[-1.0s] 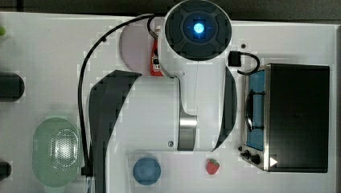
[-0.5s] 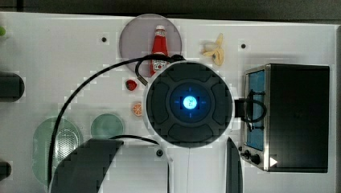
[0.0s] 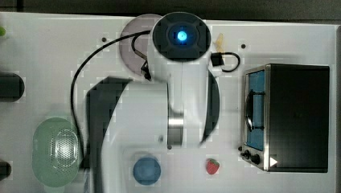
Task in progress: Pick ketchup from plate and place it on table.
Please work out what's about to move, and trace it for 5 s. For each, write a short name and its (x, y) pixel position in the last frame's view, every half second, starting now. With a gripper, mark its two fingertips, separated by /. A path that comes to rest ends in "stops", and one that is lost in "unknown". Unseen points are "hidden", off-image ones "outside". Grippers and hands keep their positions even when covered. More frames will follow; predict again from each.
red ketchup bottle: hidden (159, 52) hidden hidden (159, 51) (158, 47) (158, 45) (158, 45) hidden hidden (191, 68)
gripper: (184, 96)/(156, 79) (180, 95)/(156, 87) (173, 76)/(149, 73) (171, 65)/(148, 64) (174, 67)/(153, 66) (173, 63)/(153, 62) (167, 60)/(153, 60) (170, 63)/(153, 62) (177, 56)/(157, 53) (197, 75)/(176, 68) (193, 99)/(175, 92)

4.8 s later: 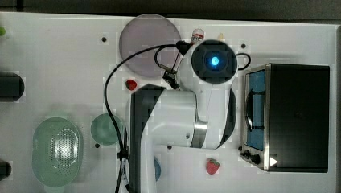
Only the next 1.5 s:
red ketchup bottle: (192, 63) (190, 77) (189, 91) (188, 104)
gripper: (196, 91)/(177, 83) (189, 113)/(173, 106) (186, 118)/(171, 111) (191, 115)/(171, 106)

